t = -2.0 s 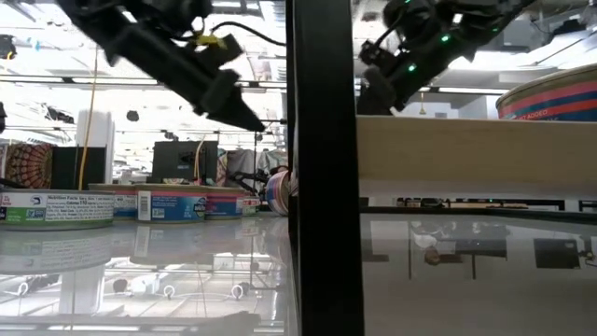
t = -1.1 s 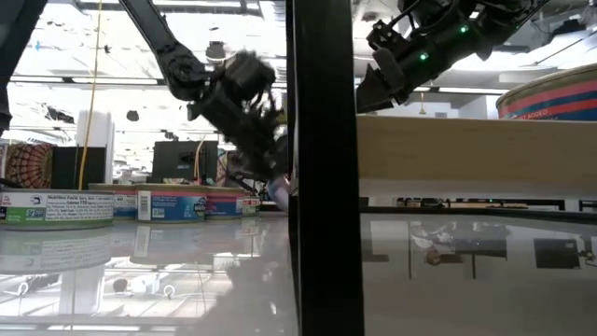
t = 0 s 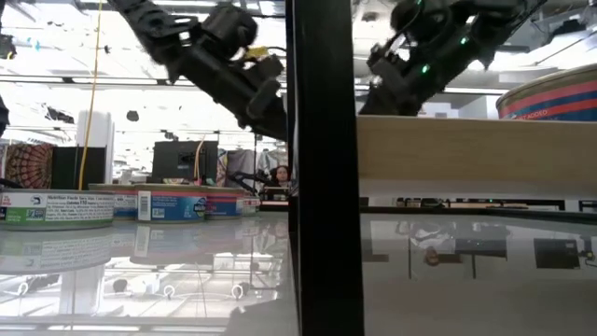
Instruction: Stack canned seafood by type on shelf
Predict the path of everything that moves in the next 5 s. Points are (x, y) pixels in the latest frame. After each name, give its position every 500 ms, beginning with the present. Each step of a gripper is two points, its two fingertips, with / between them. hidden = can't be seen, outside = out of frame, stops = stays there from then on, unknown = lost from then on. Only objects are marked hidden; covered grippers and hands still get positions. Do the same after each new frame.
robot's left gripper: (294, 141)/(301, 140) (247, 123)/(251, 116) (232, 119)/(236, 113) (229, 127)/(233, 122) (228, 129)/(231, 125) (225, 136)/(227, 132) (225, 137)/(227, 132) (224, 139)/(225, 135) (219, 148)/(220, 145) (217, 150)/(218, 148) (217, 151)/(217, 150)
robot's right gripper: (348, 143)/(358, 151) (334, 192)/(348, 195) (340, 217)/(354, 218) (365, 228)/(379, 225) (372, 185)/(387, 185) (335, 137)/(351, 139) (329, 153)/(335, 147) (329, 162)/(320, 157) (337, 179)/(308, 169) (343, 187)/(316, 179) (358, 200)/(334, 197)

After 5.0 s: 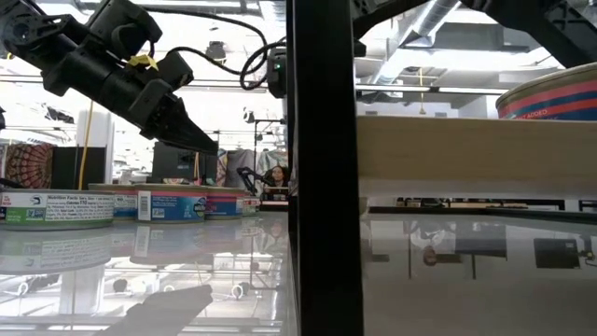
pink and blue salmon can: hidden (368, 189) (404, 80) (460, 65) (517, 49) (560, 45) (573, 47) (573, 46) (574, 46) (561, 45) (541, 44)
pink and blue striped salmon can: (580, 104) (580, 104) (580, 104) (580, 104) (580, 104) (580, 104) (580, 104) (580, 104) (580, 104) (568, 103) (547, 103)
robot's left gripper: (217, 151)/(217, 150) (217, 152)/(217, 149) (212, 158)/(212, 156) (213, 157)/(213, 155) (213, 156)/(214, 153) (213, 158)/(213, 154) (213, 157)/(213, 154) (213, 158)/(212, 154) (212, 159)/(211, 155) (212, 158)/(211, 155) (222, 145)/(219, 137)
robot's right gripper: (358, 200)/(334, 197) (373, 192)/(358, 192) (406, 76)/(397, 104) (507, 10)/(479, 71) (564, 34)/(520, 109) outside/(547, 125) outside/(550, 126) (548, 22)/(509, 125) outside/(554, 116) outside/(591, 178) outside/(575, 179)

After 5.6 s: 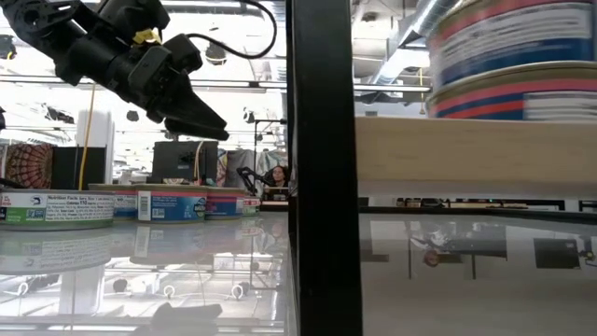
pink and blue salmon can: (516, 42) (502, 44) stops
pink and blue striped salmon can: (522, 103) (506, 103) stops
green and white tuna can: (52, 209) (52, 209) (52, 209) (52, 209) (52, 209) (56, 207) (72, 197) (88, 188) (104, 180) (118, 180) (130, 166)
robot's left gripper: (227, 136)/(225, 128) (223, 132)/(216, 124) (193, 137)/(185, 131) (126, 121)/(102, 111) (85, 161)/(48, 163) (78, 194)/(31, 212) (74, 197)/(47, 209) (8, 220)/(6, 220) outside (85, 82)/(43, 54) (163, 114)/(104, 78)
robot's right gripper: outside/(537, 159) outside/(535, 110) (399, 76)/(406, 78) (318, 85)/(339, 87) (299, 82)/(322, 83) (298, 101)/(316, 103) (301, 107)/(320, 109) (301, 107)/(320, 109) (301, 107)/(319, 110) (303, 102)/(320, 105) (320, 93)/(336, 98)

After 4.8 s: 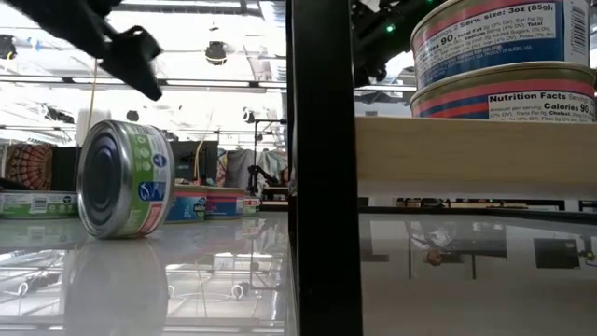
green and white tuna can: (126, 179) (137, 146) (148, 112) (160, 78) (256, 38) (312, 20) (342, 16) (371, 12) hidden hidden hidden
robot's left gripper: (159, 95)/(109, 58) (148, 156)/(73, 136) (107, 162)/(75, 159) (177, 49)/(158, 46) outside outside outside outside outside outside outside
robot's right gripper: (310, 95)/(326, 100) (326, 91)/(341, 96) (340, 68)/(355, 76) (368, 46)/(379, 56) (386, 86)/(391, 84) (377, 29)/(379, 25) (376, 9)/(378, 5) (383, 11)/(382, 7) outside outside outside

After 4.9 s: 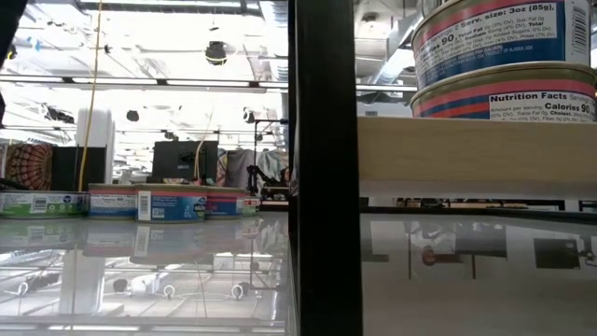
pink and blue salmon can: (501, 45) (501, 45) (501, 45) (501, 45) (501, 45) (501, 45) (501, 45) (501, 45) (501, 44) (502, 44) (520, 28)
pink and blue striped salmon can: (505, 103) (505, 103) (505, 103) (505, 103) (505, 103) (505, 103) (505, 103) (505, 103) (505, 102) (506, 102) (525, 91)
wooden shelf with black frame: (442, 157) (442, 157) (442, 157) (442, 157) (442, 157) (442, 157) (442, 157) (442, 157) (442, 157) (442, 157) (451, 148)
robot's right gripper: (487, 1)/(473, 0) outside outside outside outside/(484, 3) outside/(479, 5) stops

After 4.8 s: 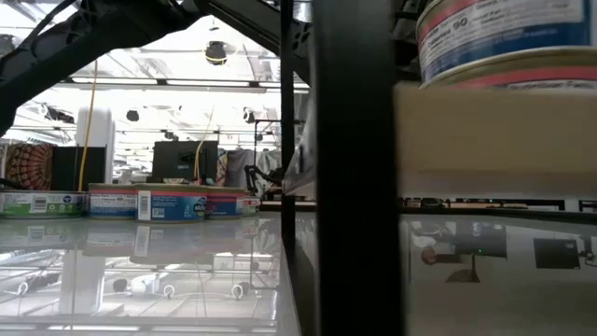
pink and blue salmon can: (518, 30) (522, 25) (522, 25) (522, 25) (522, 25) (522, 25) (522, 25) (522, 25) (522, 25) (522, 25) (506, 38)
pink and blue striped salmon can: (523, 92) (528, 89) (528, 89) (528, 89) (528, 89) (528, 89) (528, 89) (528, 89) (528, 89) (528, 89) (510, 100)
robot's left gripper: outside outside outside outside/(595, 147) outside (532, 3)/(513, 37) outside outside (236, 41)/(233, 36) (251, 86)/(240, 66) (294, 130)/(293, 121)
robot's right gripper: outside/(479, 1) outside/(479, 1) outside/(479, 1) outside/(479, 1) outside/(479, 1) outside/(478, 1) outside/(478, 2) (438, 24)/(438, 44) (421, 21)/(422, 42) (416, 33)/(421, 51) (411, 41)/(417, 58)

